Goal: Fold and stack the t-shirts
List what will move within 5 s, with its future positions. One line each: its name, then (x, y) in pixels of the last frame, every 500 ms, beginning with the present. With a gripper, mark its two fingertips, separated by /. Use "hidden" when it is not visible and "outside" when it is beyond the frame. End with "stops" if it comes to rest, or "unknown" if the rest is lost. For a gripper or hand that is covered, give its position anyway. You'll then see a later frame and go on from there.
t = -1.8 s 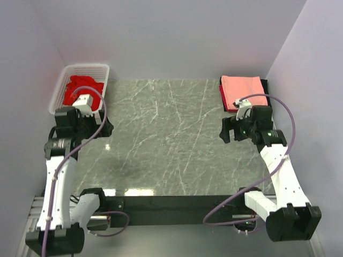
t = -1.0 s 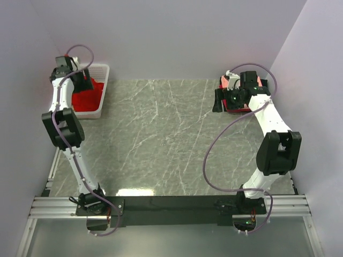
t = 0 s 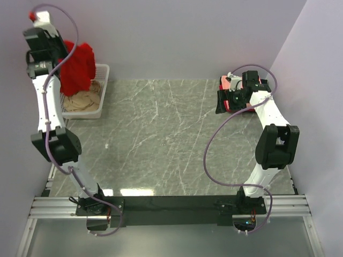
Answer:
red t-shirt: (75, 67) (110, 47) (164, 110) (168, 123) (168, 123) (168, 124) (167, 125) (172, 127) (173, 128) (174, 128) (175, 129)
robot's left gripper: (66, 46)/(66, 46) (104, 9)/(104, 9) (127, 82)/(134, 83) (128, 120)/(136, 125) (145, 132)/(151, 141) (137, 139)/(137, 139) (115, 127)/(115, 127) (112, 120)/(114, 121) (146, 105)/(151, 112) (145, 120)/(145, 120) (130, 112)/(130, 112)
robot's right gripper: (216, 112)/(230, 111) (219, 109)/(234, 107) (227, 112)/(241, 108) (208, 124)/(217, 120) (201, 128)/(203, 127) (213, 124)/(213, 124) (222, 139)/(222, 139) (237, 143)/(237, 143) (236, 151)/(236, 151) (243, 146)/(243, 146) (248, 142)/(248, 142)

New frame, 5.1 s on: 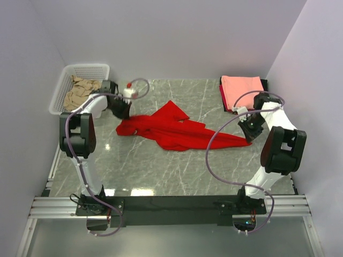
red t-shirt: (175, 130) (176, 133) (177, 137) (178, 137) (174, 118) (177, 78) (175, 70) (170, 85) (174, 98) (171, 63) (167, 62)
robot's left gripper: (128, 119)/(128, 119) (134, 100)/(140, 105) (158, 113)/(164, 119) (154, 115)/(154, 115) (126, 75)/(126, 75) (115, 32)/(115, 32) (92, 6)/(92, 6) (107, 82)/(107, 82) (101, 67)/(101, 67) (99, 24)/(99, 24) (80, 11)/(80, 11)
robot's right gripper: (248, 143)/(248, 143) (249, 150)/(249, 150) (248, 147)/(248, 147) (247, 135)/(247, 135) (244, 112)/(244, 112) (244, 45)/(244, 45) (253, 15)/(253, 15) (235, 85)/(235, 85) (243, 67)/(243, 67) (239, 29)/(239, 29) (251, 11)/(251, 11)

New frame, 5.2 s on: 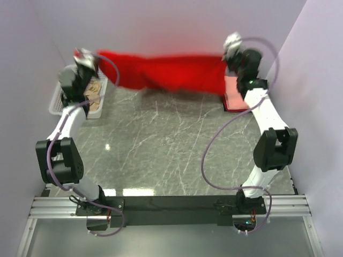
red t-shirt: (166, 72) (176, 95) (174, 122) (174, 122) stops
robot's left gripper: (99, 56)/(99, 56) (110, 103)/(110, 103) (113, 157)/(114, 165) (129, 139)/(130, 142) (137, 148)/(139, 153) (136, 152)/(136, 153) (144, 155)/(146, 161) (124, 154)/(131, 160) (131, 160)/(133, 162) (143, 177)/(144, 180) (137, 166)/(138, 174)
robot's right gripper: (229, 56)/(229, 56) (228, 104)/(228, 104) (231, 157)/(232, 147) (223, 135)/(223, 135) (221, 140)/(221, 140) (221, 140)/(221, 140) (221, 141)/(222, 141) (221, 146)/(222, 145) (222, 148)/(223, 147) stops

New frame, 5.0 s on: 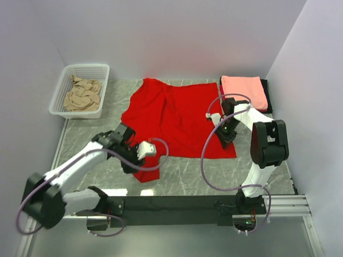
red t-shirt: (173, 125) (173, 125) (173, 125) (172, 126) (172, 127) (172, 127) (169, 135) (168, 136) (166, 142) stops
robot's left gripper: (137, 164)/(138, 172) (144, 156)/(145, 161) (139, 165)/(140, 170) (117, 174)/(118, 180) (121, 145)/(123, 150) (126, 139)/(128, 141) (114, 164)/(115, 168) (123, 131)/(126, 134) (112, 147)/(115, 149) (114, 120)/(119, 123) (117, 108)/(123, 110)
robot's right gripper: (223, 149)/(224, 148) (223, 151)/(223, 151) (224, 153)/(224, 153) (226, 153)/(226, 153) (225, 152)/(225, 152) (225, 146)/(225, 146) (226, 166)/(226, 166) (217, 130)/(217, 130) (219, 145)/(219, 145) (218, 111)/(218, 111) (217, 107)/(221, 106)

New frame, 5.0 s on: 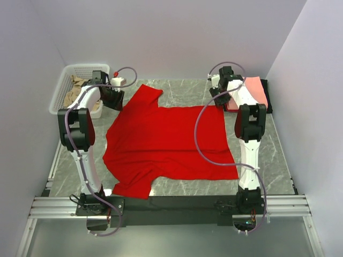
robot's left gripper: (117, 108)/(123, 110) (118, 104)/(125, 107) (126, 104)/(132, 107) (129, 103)/(130, 104) (129, 102)/(129, 102) (125, 94)/(130, 95) (127, 95)/(134, 97) (131, 91)/(131, 91) (127, 80)/(127, 80) (124, 91)/(124, 91) (123, 104)/(123, 104)
robot's right gripper: (217, 107)/(220, 105) (217, 106)/(221, 104) (218, 106)/(218, 106) (218, 105)/(218, 105) (221, 97)/(221, 97) (220, 93)/(220, 93) (220, 92)/(220, 92) (220, 90)/(220, 90) (220, 90)/(220, 90) (223, 92)/(223, 92) (222, 103)/(222, 103)

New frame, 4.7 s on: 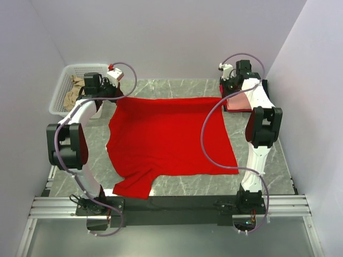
red t-shirt: (166, 140) (166, 144) (166, 147) stops
robot's left gripper: (122, 93)/(122, 93) (124, 114)/(124, 114) (122, 117)/(126, 121) (129, 98)/(135, 103) (138, 105)/(144, 110) (142, 107)/(142, 107) (143, 125)/(144, 126) (132, 123)/(136, 127) (136, 127)/(139, 129) (132, 137)/(132, 137) (127, 149)/(127, 149)
robot's right gripper: (223, 97)/(223, 97) (223, 108)/(223, 108) (218, 122)/(223, 117) (217, 108)/(221, 105) (216, 113)/(220, 111) (216, 114)/(220, 111) (217, 118)/(221, 115) (216, 118)/(220, 115) (212, 122)/(215, 119) stops

